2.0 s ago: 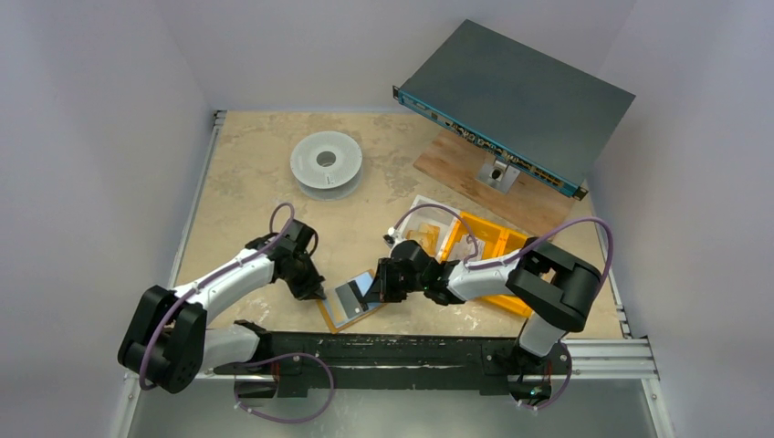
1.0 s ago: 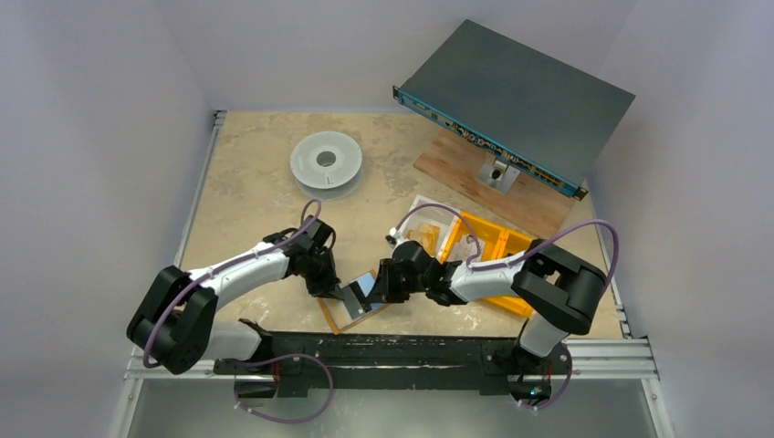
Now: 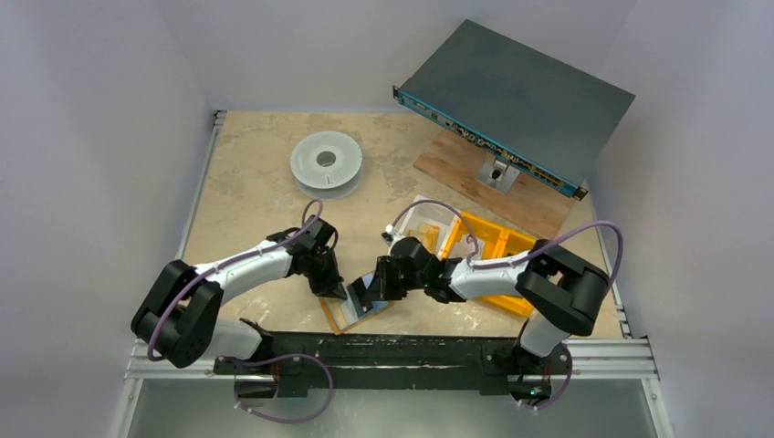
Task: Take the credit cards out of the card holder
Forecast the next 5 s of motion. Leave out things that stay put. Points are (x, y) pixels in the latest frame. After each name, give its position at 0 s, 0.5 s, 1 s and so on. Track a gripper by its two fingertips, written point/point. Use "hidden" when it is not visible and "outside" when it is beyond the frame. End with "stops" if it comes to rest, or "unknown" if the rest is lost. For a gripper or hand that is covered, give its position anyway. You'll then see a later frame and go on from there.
black credit card: (362, 294) (371, 287) (388, 277) (442, 259) (513, 274) (513, 277) (513, 277) (513, 277) (513, 277) hidden hidden
robot's left gripper: (344, 296)/(344, 296) (341, 294)/(341, 294) (337, 272)/(352, 267) (336, 267)/(360, 262) (341, 268)/(364, 264) (342, 268)/(365, 264) (340, 267)/(363, 264) (307, 267)/(333, 260) (295, 291)/(320, 279) (301, 293)/(325, 278) (305, 296)/(327, 280)
robot's right gripper: (364, 297)/(364, 297) (372, 288)/(372, 288) (389, 279)/(389, 279) (445, 250)/(445, 250) (512, 245)/(512, 245) (515, 252)/(516, 252) (487, 243)/(503, 250) (404, 265)/(426, 263) (347, 304)/(364, 295) (339, 311)/(356, 301) (341, 309)/(346, 307)

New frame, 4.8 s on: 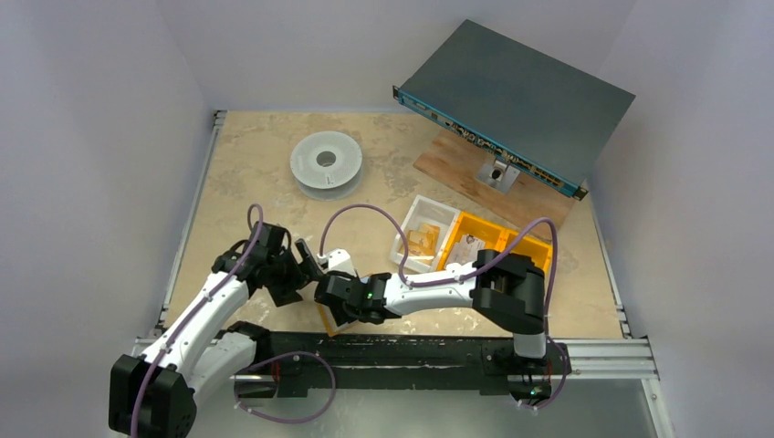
robot's left gripper: (303, 296)/(326, 280) (314, 292)/(328, 283) (329, 299)/(329, 299) (332, 298)/(332, 298) (335, 296)/(335, 296) (344, 295)/(344, 295) (363, 292)/(363, 292) (379, 300)/(381, 299) (380, 301)/(387, 299) (358, 287)/(368, 283) (338, 299)/(341, 298)
robot's right gripper: (338, 311)/(349, 305) (347, 302)/(349, 302) (347, 305)/(349, 305) (348, 306)/(349, 306) (341, 292)/(346, 291) (356, 293)/(362, 292) (366, 283)/(373, 282) (376, 282)/(383, 281) (380, 283)/(388, 283) (369, 297)/(376, 296) (350, 310)/(357, 308)

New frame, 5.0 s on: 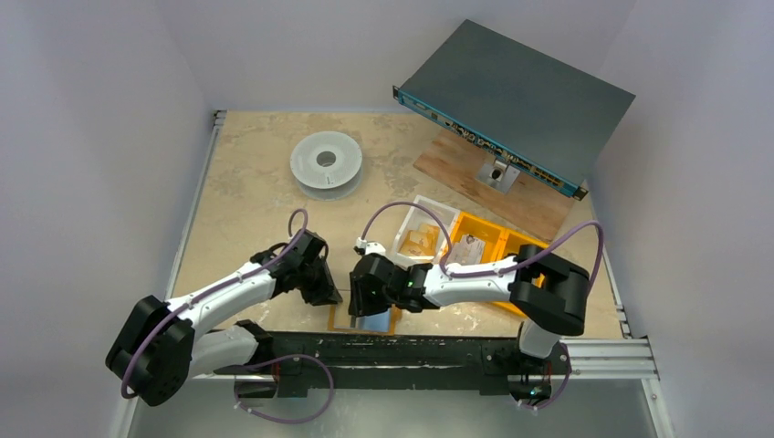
robot's right gripper: (350, 310)/(357, 309) (353, 308)/(361, 307) (352, 308)/(360, 307) (355, 300)/(363, 299) (352, 302)/(360, 301) (358, 301)/(362, 302) (360, 304)/(361, 304) (354, 295)/(354, 295) (362, 293)/(362, 293) stops

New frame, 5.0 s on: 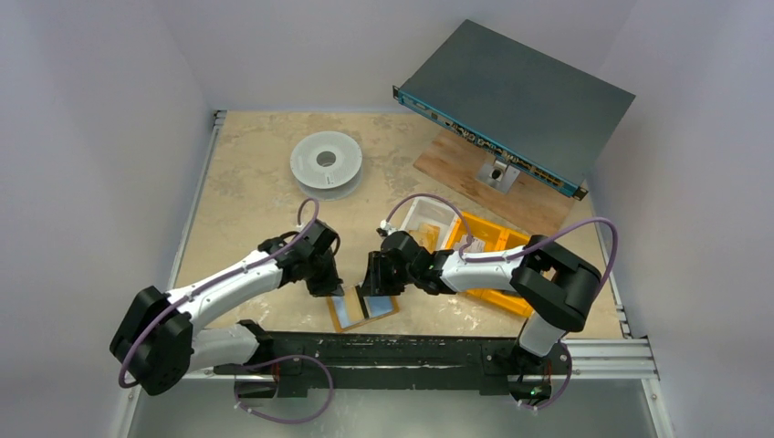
gold credit card with black stripe: (356, 304) (364, 302) (366, 301) (369, 297) (378, 291) (388, 278) (402, 262) (416, 246) (423, 238) stops
robot's left gripper: (342, 292)/(342, 292) (349, 300)/(349, 300) (349, 300)/(349, 300) (346, 299)/(346, 299) (341, 298)/(341, 298) (335, 274)/(355, 268) (333, 271)/(357, 265) (333, 274)/(357, 269) (331, 278)/(356, 272) (317, 284)/(343, 277) (307, 288)/(332, 278)
robot's right gripper: (360, 293)/(368, 293) (360, 295)/(366, 295) (365, 296)/(365, 296) (371, 290)/(371, 290) (376, 286)/(376, 286) (390, 272)/(390, 272) (428, 223)/(428, 223) (428, 226)/(428, 226) (422, 223)/(433, 226) (392, 246)/(406, 246) (356, 292)/(370, 289)

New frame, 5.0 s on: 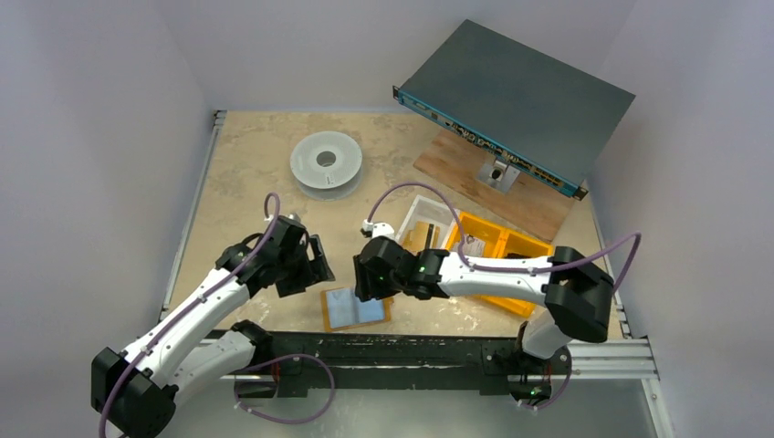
robot's left gripper: (307, 288)/(332, 277) (304, 291)/(329, 279) (297, 296)/(322, 283) (305, 295)/(328, 282) (325, 302)/(340, 294) (331, 309)/(343, 304) (333, 315)/(339, 312) (338, 316)/(340, 316) (337, 308)/(337, 308) (341, 308)/(341, 308) (366, 305)/(371, 303)
robot's right gripper: (357, 291)/(371, 287) (340, 301)/(354, 296) (339, 308)/(353, 302) (343, 308)/(345, 307) (346, 308)/(346, 308) (347, 307)/(347, 307) (348, 307)/(348, 307) (348, 307)/(348, 307) (347, 299)/(357, 298) (354, 285)/(369, 284) (383, 274)/(398, 275)

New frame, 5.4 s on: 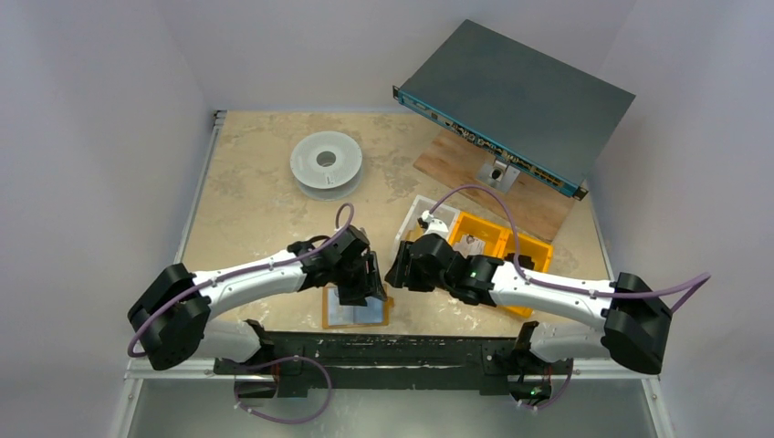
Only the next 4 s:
robot's left gripper: (368, 302)/(385, 298) (375, 304)/(393, 300) (355, 286)/(372, 280) (320, 293)/(324, 290) (327, 297)/(327, 297) (328, 301)/(328, 301) (325, 296)/(326, 296) (331, 300)/(331, 300) (333, 302)/(333, 302)
robot's right gripper: (387, 276)/(401, 278) (389, 275)/(402, 277) (387, 274)/(400, 275) (341, 295)/(349, 293) (342, 302)/(349, 301) stops

